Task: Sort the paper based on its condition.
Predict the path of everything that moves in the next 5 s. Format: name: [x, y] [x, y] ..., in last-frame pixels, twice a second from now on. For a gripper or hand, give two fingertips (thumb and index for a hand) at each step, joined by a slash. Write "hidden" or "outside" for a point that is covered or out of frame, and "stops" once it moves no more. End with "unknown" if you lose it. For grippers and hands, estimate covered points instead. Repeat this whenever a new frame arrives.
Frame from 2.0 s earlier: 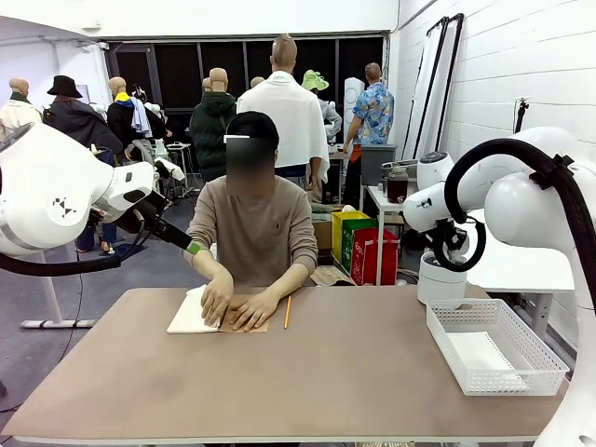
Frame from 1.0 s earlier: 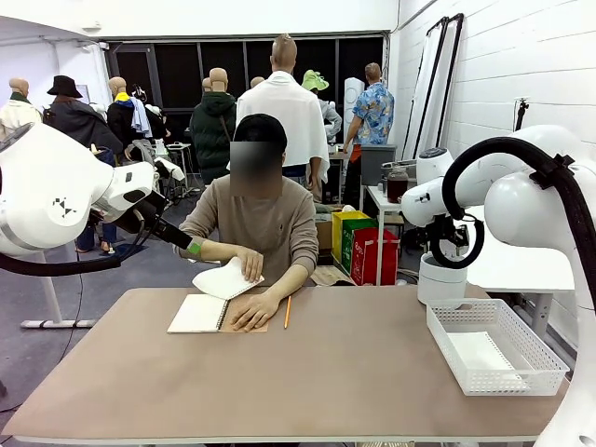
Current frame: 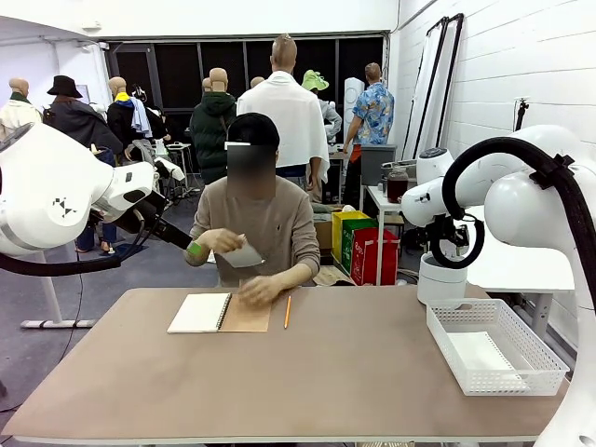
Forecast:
white notebook page: [238, 251] [233, 266] [234, 266] [239, 265] [242, 266] [245, 260] [243, 254] stops
hand on the left: [241, 240]/[240, 247] [232, 261]/[230, 267] [228, 264]/[227, 272] [240, 258]/[238, 266] [247, 255]/[246, 262] [242, 247]/[246, 259] [233, 242]/[243, 256] [230, 244]/[242, 258] [232, 245]/[242, 258] [236, 246]/[242, 258] [240, 247]/[243, 257]
hand on the right: [241, 289]/[239, 299] [243, 271]/[239, 277] [245, 270]/[237, 277] [252, 264]/[241, 274] [249, 255]/[240, 265] [244, 251]/[235, 257] [247, 242]/[232, 249] [242, 247]/[233, 258] [242, 247]/[233, 261] stops
robot's right gripper: [457, 254]/[428, 251] [457, 253]/[428, 250] [439, 243]/[410, 242] [422, 241]/[394, 246] [418, 251]/[393, 259] [417, 250]/[392, 257] [380, 247]/[358, 256] [382, 235]/[364, 247] [389, 230]/[372, 244] stops

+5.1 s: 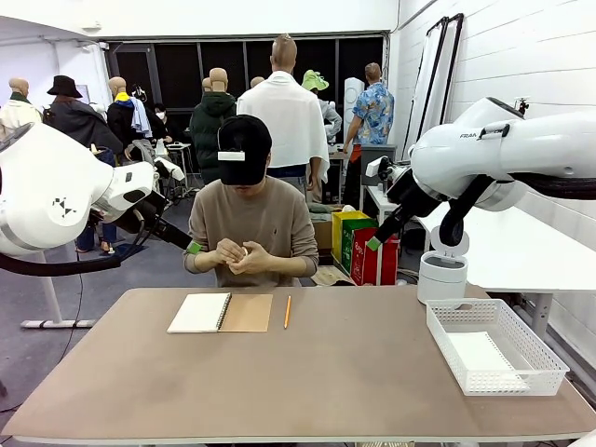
white notebook page: [241, 252] [238, 257] [247, 273] [287, 343] [304, 360] stops
orange pencil: [288, 312] [288, 312] [288, 312] [288, 312] [286, 307] [283, 298] [269, 287] [247, 277] [219, 272] [165, 287] [139, 303]
hand on the left: [240, 248]/[243, 257] [224, 238]/[229, 254] [224, 243]/[224, 260] [223, 253]/[224, 263] [215, 269]/[213, 277] [209, 268]/[207, 277] [213, 267]/[211, 275] [222, 267]/[220, 277] [222, 271]/[219, 281] [181, 289]/[174, 297] [158, 303]/[150, 310]
hand on the right: [244, 244]/[231, 264] [238, 250]/[233, 259] [245, 268]/[244, 277] [269, 299]/[294, 305] [281, 300]/[293, 303] [279, 291]/[287, 297] [267, 280]/[273, 288] [250, 268]/[252, 277] [235, 262]/[234, 272] [228, 280]/[231, 289] [217, 286]/[218, 295]
robot's right gripper: [389, 231]/[372, 245] [389, 231]/[372, 245] [389, 231]/[372, 245] [389, 231]/[372, 245] [389, 231]/[372, 245] [389, 231]/[372, 245] [375, 235]/[359, 251] [338, 259]/[327, 279] [331, 267]/[323, 289] [330, 268]/[322, 290] [322, 294]/[320, 317]

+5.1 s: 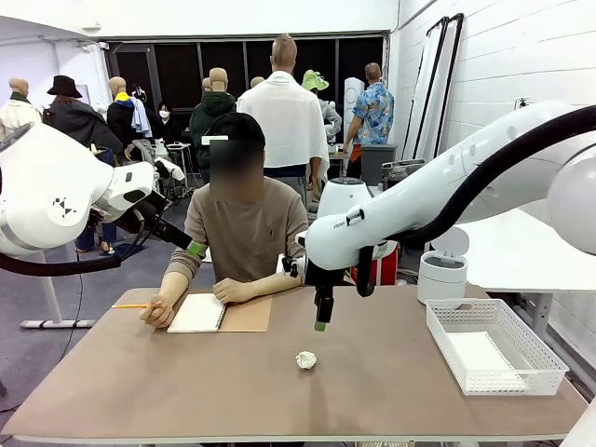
white notebook page: [305, 360] [305, 360] [305, 360] [305, 360] [305, 360] [305, 360] [304, 359] [302, 356] [324, 314] [362, 282] [370, 277]
orange pencil: [135, 306] [170, 303] [180, 304] [181, 305] [182, 305] [183, 307] [184, 309] [185, 309] [185, 309] [187, 309] [183, 304]
hand on the left: [154, 305]/[146, 312] [178, 307]/[180, 315] [183, 308]/[187, 317] stops
hand on the right: [215, 287]/[215, 295] [213, 288]/[214, 296] [213, 288]/[214, 296] [219, 285]/[218, 294] [229, 281]/[225, 291] [222, 289]/[223, 297] [222, 304]/[219, 316] [224, 314]/[218, 327] stops
robot's right gripper: [321, 300]/[321, 323] [316, 323]/[318, 346] [311, 334]/[314, 355] [310, 337]/[313, 358] [310, 342]/[313, 362] [310, 345]/[312, 363] [308, 351]/[310, 363] [308, 354]/[309, 357] [325, 318]/[325, 321] [374, 281]/[372, 283] [377, 279]/[376, 280]

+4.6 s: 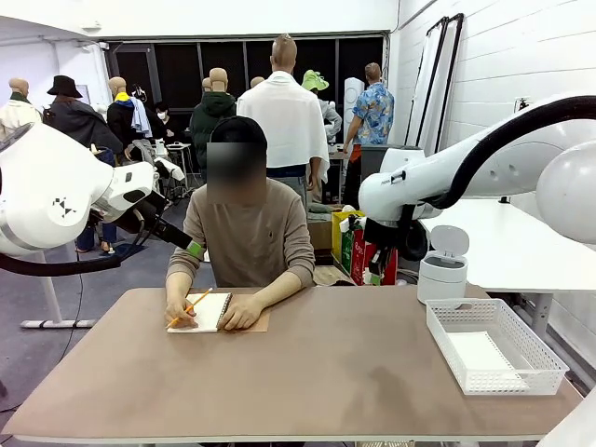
white notebook page: [371, 277] [371, 276] [380, 268] [409, 247] [427, 244] [439, 246] [440, 248] [440, 251] [442, 254] [442, 260] [442, 264]
robot's right gripper: [378, 279]/[376, 281] [378, 279]/[376, 281] [386, 270]/[384, 272] [415, 250]/[412, 251] [431, 247]/[428, 248] [441, 251]/[437, 251] [443, 253]/[440, 253] [443, 254]/[439, 254] [445, 254]/[441, 254] [448, 255]/[438, 255] [456, 252]/[431, 251]

